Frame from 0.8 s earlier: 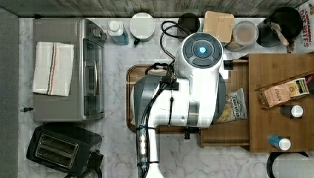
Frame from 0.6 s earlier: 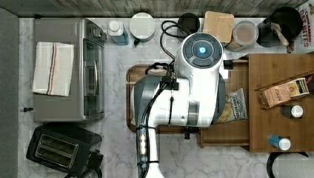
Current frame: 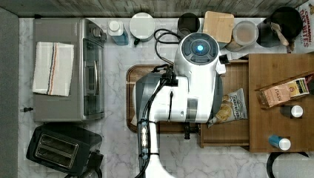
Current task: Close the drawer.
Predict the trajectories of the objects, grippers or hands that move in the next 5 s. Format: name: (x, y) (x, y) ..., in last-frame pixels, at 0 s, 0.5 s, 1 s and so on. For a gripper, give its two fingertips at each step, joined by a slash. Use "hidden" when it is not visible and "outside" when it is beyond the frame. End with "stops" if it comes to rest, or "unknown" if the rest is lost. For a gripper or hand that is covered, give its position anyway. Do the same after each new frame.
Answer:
wooden drawer: (225, 103) (225, 103) (225, 103) (225, 103) (225, 103) (225, 103) (227, 103) (239, 103) (254, 103) (266, 103) (268, 103)
gripper: (187, 85)/(182, 83) (185, 81)/(180, 81) (182, 86)/(178, 86) (182, 86)/(178, 86) (179, 94)/(176, 94) (179, 104)/(176, 104) (183, 104)/(180, 104) (195, 102)/(191, 102) (213, 94)/(209, 95) (230, 93)/(226, 94) (233, 93)/(229, 94)

